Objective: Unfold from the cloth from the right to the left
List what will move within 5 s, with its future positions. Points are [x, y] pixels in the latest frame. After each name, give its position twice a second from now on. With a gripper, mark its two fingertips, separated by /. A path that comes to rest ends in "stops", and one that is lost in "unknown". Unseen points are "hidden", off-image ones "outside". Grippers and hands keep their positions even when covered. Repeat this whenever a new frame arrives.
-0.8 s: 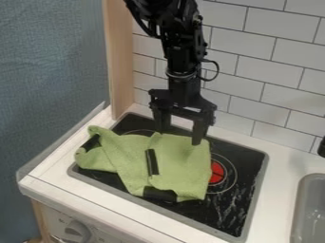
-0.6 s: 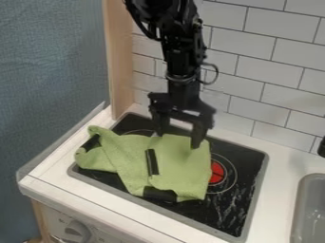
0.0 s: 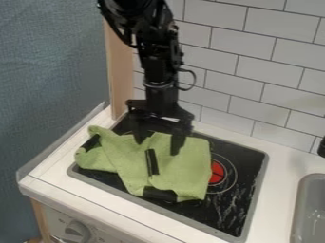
green cloth with black tape: [150, 162] [150, 162] [150, 162] [149, 162] [149, 161] [151, 161] [155, 162] [158, 162] [167, 164] [178, 167] [181, 168]
black robot gripper: [140, 144]/[174, 155] [131, 141]/[166, 151] [133, 146]/[166, 157] [139, 151]/[162, 159] [146, 153]/[156, 156] [154, 151]/[159, 152] [163, 146]/[168, 147] [179, 140]/[184, 142] [223, 141]/[228, 143] [259, 151]/[264, 153] [262, 157]/[272, 160]

